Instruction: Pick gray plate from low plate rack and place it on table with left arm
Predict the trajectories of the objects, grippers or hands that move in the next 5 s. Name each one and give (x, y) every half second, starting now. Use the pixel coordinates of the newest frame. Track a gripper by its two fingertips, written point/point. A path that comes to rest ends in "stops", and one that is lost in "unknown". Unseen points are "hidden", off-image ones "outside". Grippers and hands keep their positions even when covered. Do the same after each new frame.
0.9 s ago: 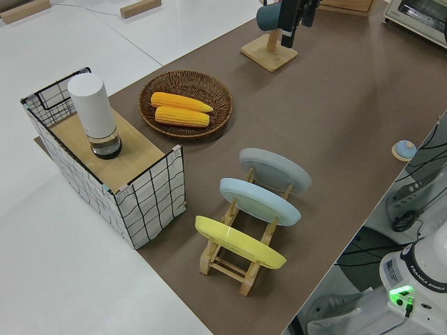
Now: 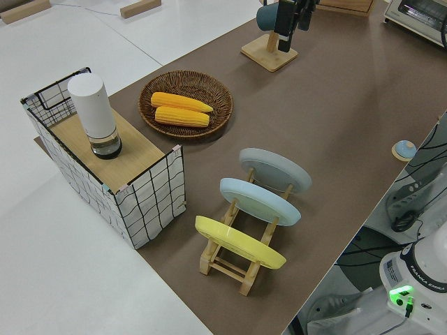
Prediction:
gray plate: (275, 171) (275, 171) (275, 171) (275, 171) (276, 170) (276, 169) (286, 150) (297, 130) (304, 131) (310, 133) (316, 135)
black robot gripper: (284, 50)/(303, 29) (272, 83)/(291, 68) (268, 123)/(288, 111) (269, 164)/(288, 154) (272, 166)/(283, 158) (275, 167)/(278, 163) (284, 147)/(287, 143) (294, 126)/(297, 122) (300, 130)/(303, 125) (306, 135)/(309, 131) (312, 141)/(314, 136)

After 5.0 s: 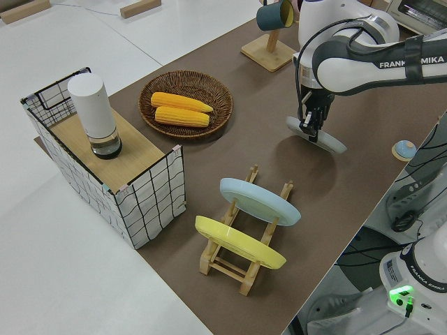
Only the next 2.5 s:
black robot gripper: (312, 141)/(314, 136) (310, 139)/(313, 129) (307, 137)/(312, 122) (304, 124)/(312, 106) (300, 88)/(314, 69) (297, 59)/(316, 39)

